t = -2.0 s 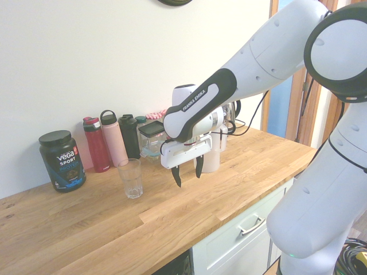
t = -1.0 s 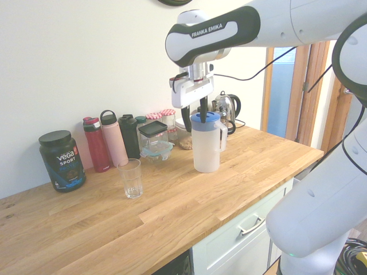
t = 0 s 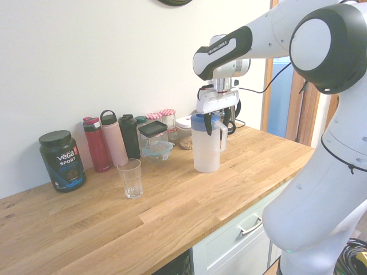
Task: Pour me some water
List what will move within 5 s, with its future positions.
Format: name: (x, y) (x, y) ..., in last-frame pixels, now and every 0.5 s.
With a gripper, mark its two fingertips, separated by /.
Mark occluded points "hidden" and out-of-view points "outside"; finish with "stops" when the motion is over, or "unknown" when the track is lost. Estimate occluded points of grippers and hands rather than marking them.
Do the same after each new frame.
translucent pitcher with blue lid: (207, 143) (207, 143) (207, 143) (207, 143) (206, 141) (191, 140) (178, 141) (164, 142) (161, 146) (165, 148) (164, 150)
gripper: (225, 129)/(211, 134) (225, 135)/(210, 139) (223, 138)/(214, 142) (220, 139)/(217, 141) (219, 138)/(216, 139) (214, 127)/(213, 128) (195, 133)/(195, 135) (178, 126)/(178, 128) (170, 125)/(171, 127) (168, 127)/(169, 129) (166, 129)/(167, 131)

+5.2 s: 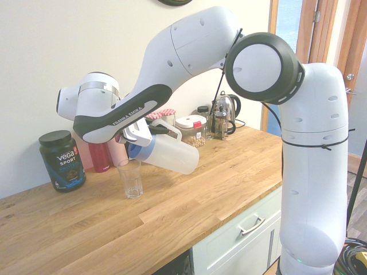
translucent pitcher with blue lid: (164, 151) (163, 151) (165, 150) (181, 142) (181, 139) (188, 132) (198, 129) (205, 130) (211, 130) (214, 133) (213, 136)
gripper: (166, 129)/(167, 131) (165, 129)/(166, 131) (171, 122)/(172, 124) (184, 116)/(184, 118) (193, 116)/(191, 118) (204, 117)/(202, 118) (213, 116)/(211, 117) (220, 117)/(218, 119) (227, 119)/(225, 121) (229, 123)/(226, 125) (227, 126)/(224, 128)

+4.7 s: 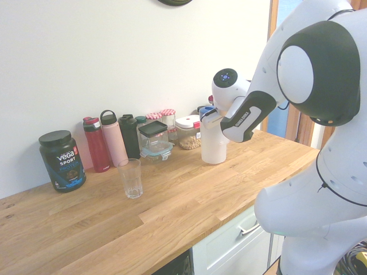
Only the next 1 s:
gripper: (228, 126)/(225, 127) (228, 126)/(223, 128) (230, 130)/(218, 135)

